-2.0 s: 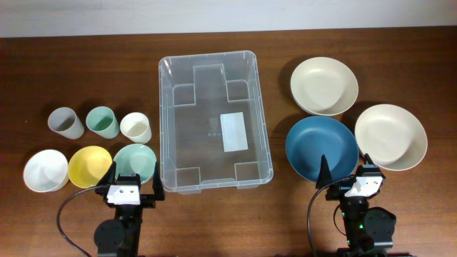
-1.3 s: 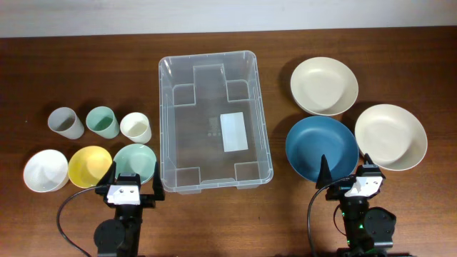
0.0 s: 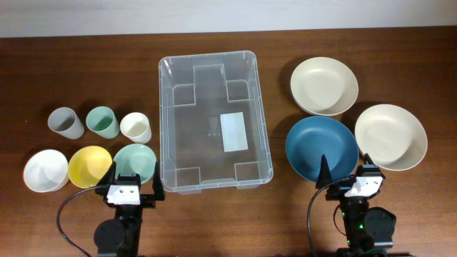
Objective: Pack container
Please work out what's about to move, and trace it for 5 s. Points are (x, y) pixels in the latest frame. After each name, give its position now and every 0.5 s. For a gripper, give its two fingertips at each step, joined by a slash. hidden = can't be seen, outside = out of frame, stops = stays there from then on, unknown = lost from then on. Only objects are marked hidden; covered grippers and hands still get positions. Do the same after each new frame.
robot's left gripper: (116, 162)/(156, 163) (116, 162)/(156, 163) (117, 165)/(156, 164) (108, 160)/(150, 158) (105, 139)/(147, 137) (106, 139)/(148, 137) (105, 136)/(147, 134) stops
robot's right gripper: (324, 156)/(362, 155) (323, 156)/(360, 156) (339, 150)/(375, 156) (378, 126)/(411, 146) (406, 142)/(424, 173) (396, 152)/(412, 181) (402, 158)/(409, 171) (402, 159)/(408, 170) (401, 165)/(403, 169) (403, 166)/(403, 166) (430, 146)/(430, 146)

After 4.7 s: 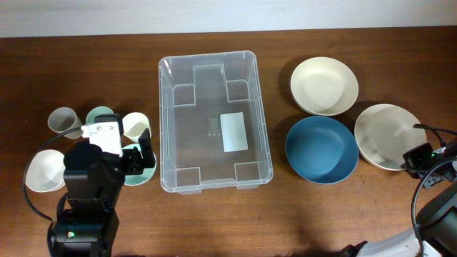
large cream bowl: (390, 137) (389, 133) (388, 131) (388, 131) (387, 129) (383, 125) (383, 123) (395, 112) (384, 94) (277, 79) (221, 90)
robot's right gripper: (404, 165)/(404, 165) (439, 138)/(439, 138) (419, 152)/(421, 156) (402, 154)/(409, 166) (398, 148)/(403, 156) (393, 150)/(396, 154) (395, 151)/(395, 151) (402, 147)/(402, 147) (414, 120)/(414, 120) (301, 71)/(301, 71) (245, 77)/(245, 77)

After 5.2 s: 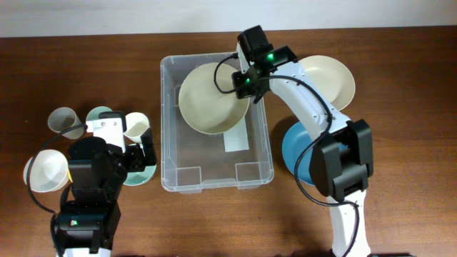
large cream bowl: (214, 98) (218, 111) stops
large cream bowl: (321, 85) (321, 85) (321, 85) (321, 85) (321, 85) (320, 88) (322, 54) (278, 66) (248, 88) (218, 111) (218, 111)
robot's right gripper: (243, 89)/(243, 89) (247, 69)/(264, 65) (363, 46)/(389, 65) (336, 90)/(356, 107) (336, 100)/(346, 109) (341, 104)/(341, 104) (348, 69)/(348, 69) (275, 81)/(275, 81) (244, 84)/(244, 84) (248, 79)/(257, 78) (407, 82)/(424, 97)

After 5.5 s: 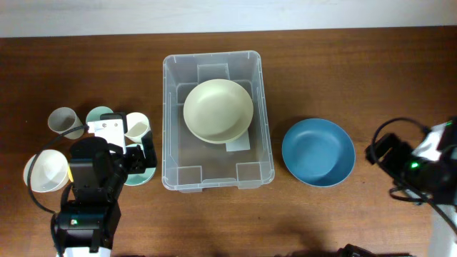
large blue bowl: (318, 152) (318, 152) (313, 150) (318, 123) (302, 73) (216, 100) (218, 109) stops
robot's left gripper: (108, 137)/(150, 134) (108, 137)/(150, 134) (109, 137)/(150, 135) (109, 137)/(150, 135) (109, 138)/(150, 136) (109, 139)/(150, 136) (109, 139)/(150, 136) (65, 135)/(108, 122) (8, 135)/(44, 110) (29, 140)/(60, 118) (54, 139)/(63, 133)
robot's right gripper: (365, 150)/(395, 178) (341, 152)/(362, 176) (334, 160)/(339, 166) (337, 159)/(337, 159) (317, 81)/(317, 81) (248, 98)/(248, 98) (253, 89)/(273, 88) (381, 106)/(410, 126) (357, 144)/(385, 161) (354, 140)/(382, 157) (354, 141)/(382, 157)

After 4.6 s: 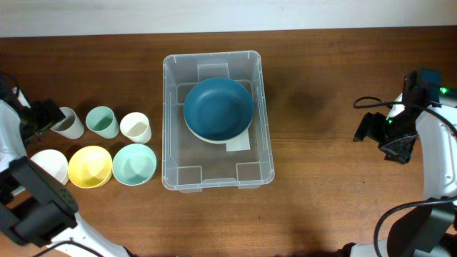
grey cup: (66, 123) (65, 122) (74, 100) (146, 79) (241, 128) (244, 155) (242, 161) stops
robot's left gripper: (31, 140)/(62, 118) (56, 135)/(60, 132) (45, 105)/(45, 104) (139, 81)/(140, 80) (240, 130)/(241, 131) (238, 151)/(238, 152) (227, 150)/(240, 158) (222, 139)/(241, 152) (95, 76)/(126, 74) (56, 116)/(82, 105) (73, 128)/(97, 119)

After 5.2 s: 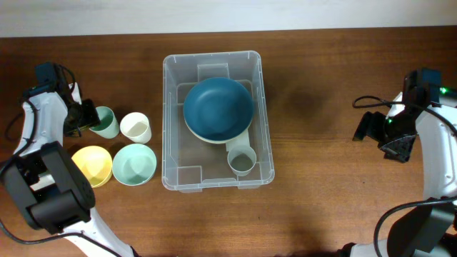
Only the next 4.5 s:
green cup: (103, 122) (128, 113) (152, 104) (223, 128) (246, 148) (244, 152) (242, 156) stops
robot's left gripper: (81, 128)/(97, 122) (95, 123)/(95, 123) (91, 102)/(91, 102) (225, 126)/(225, 126) (236, 141)/(236, 142) (215, 133)/(234, 143) (60, 126)/(90, 117) (100, 131)/(130, 125) (115, 128)/(131, 125) (124, 130)/(124, 130)

